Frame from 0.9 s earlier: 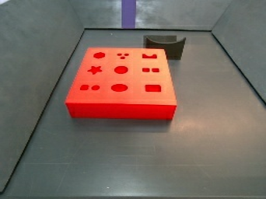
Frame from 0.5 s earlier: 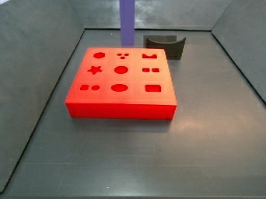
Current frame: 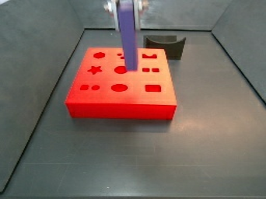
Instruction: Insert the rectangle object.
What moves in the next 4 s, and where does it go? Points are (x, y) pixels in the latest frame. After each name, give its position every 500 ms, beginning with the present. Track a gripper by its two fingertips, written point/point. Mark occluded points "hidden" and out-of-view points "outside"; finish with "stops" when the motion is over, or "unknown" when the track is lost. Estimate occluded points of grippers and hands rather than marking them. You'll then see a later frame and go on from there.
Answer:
purple rectangular peg: (128, 37) (138, 54) (139, 55) (141, 56) (149, 57) (157, 59) (158, 63) (158, 67) (158, 71)
gripper: (139, 27)/(116, 29) (147, 50)/(127, 47) (148, 52)/(131, 47) (146, 54)/(134, 46) (144, 57)/(136, 48) (157, 59)/(151, 50) (158, 61)/(155, 52) (157, 65)/(156, 56) (157, 71)/(155, 61)

